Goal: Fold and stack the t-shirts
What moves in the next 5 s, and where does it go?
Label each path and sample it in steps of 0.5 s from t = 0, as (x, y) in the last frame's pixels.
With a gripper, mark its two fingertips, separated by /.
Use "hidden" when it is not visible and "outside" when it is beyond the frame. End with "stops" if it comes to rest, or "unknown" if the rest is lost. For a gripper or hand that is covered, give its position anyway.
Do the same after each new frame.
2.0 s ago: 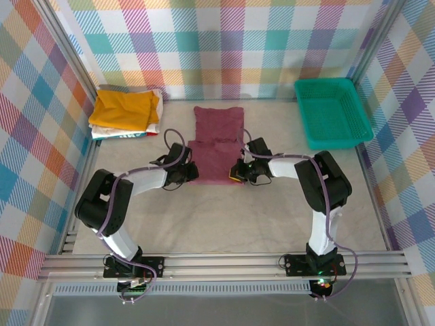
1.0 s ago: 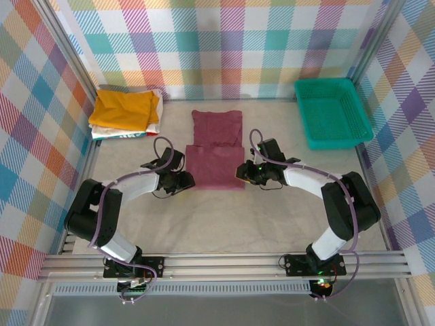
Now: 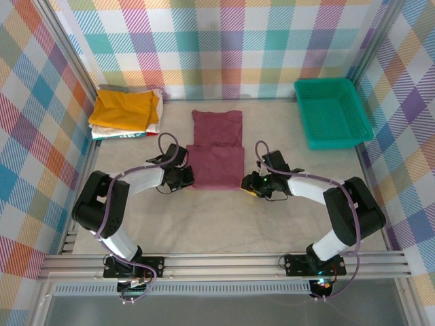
maroon t-shirt: (215, 150) (215, 150) (215, 151) (218, 161) (221, 181) (221, 167) (223, 159) (222, 161) (221, 163) (220, 168) (220, 170)
robot's left gripper: (190, 183)/(190, 182) (189, 182)/(189, 182) (189, 182)/(189, 182) (190, 189)/(191, 189) (187, 214)/(187, 214) (189, 157)/(189, 157) (194, 132)/(196, 132) (199, 144)/(211, 141) (209, 162)/(217, 160) (189, 166)/(200, 162) (180, 166)/(196, 160)
robot's right gripper: (242, 187)/(247, 190) (238, 186)/(244, 190) (238, 184)/(238, 184) (244, 188)/(244, 188) (253, 217)/(253, 217) (249, 161)/(249, 161) (244, 129)/(245, 130) (242, 139)/(245, 141) (239, 165)/(241, 165) (232, 171)/(240, 175) (239, 156)/(250, 162)

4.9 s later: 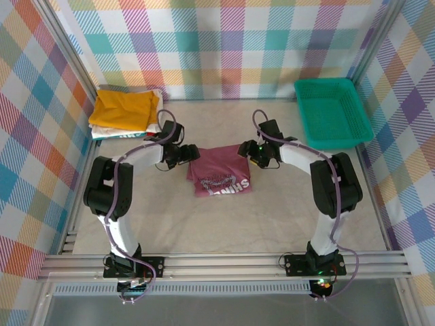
maroon t-shirt: (220, 170) (221, 170) (222, 170) (224, 170) (227, 169) (202, 141) (176, 114) (154, 93) (142, 89) (135, 94) (128, 98)
robot's left gripper: (180, 162)/(196, 156) (197, 171)/(211, 167) (192, 172)/(206, 168) (193, 172)/(206, 168) (210, 165)/(210, 165) (186, 138)/(187, 138) (175, 104)/(176, 104) (141, 83)/(143, 83) (125, 82)/(127, 83) (91, 86)/(111, 87) (86, 82)/(114, 76)
robot's right gripper: (240, 154)/(250, 160) (238, 160)/(248, 166) (236, 159)/(246, 165) (237, 159)/(246, 165) (237, 159)/(245, 165) (230, 143)/(239, 146) (207, 139)/(216, 138) (210, 150)/(219, 149) (211, 152)/(223, 151) (212, 152)/(224, 150) (230, 131)/(252, 126)

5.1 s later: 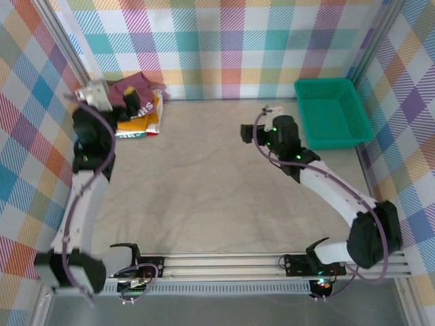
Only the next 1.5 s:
robot's left gripper: (100, 94)/(129, 90) (121, 170)/(144, 163) (131, 168)/(154, 163) (136, 159)/(159, 156)
robot's right gripper: (246, 124)/(270, 121) (289, 156)/(314, 158) (287, 160)/(310, 159) (289, 153)/(311, 153)

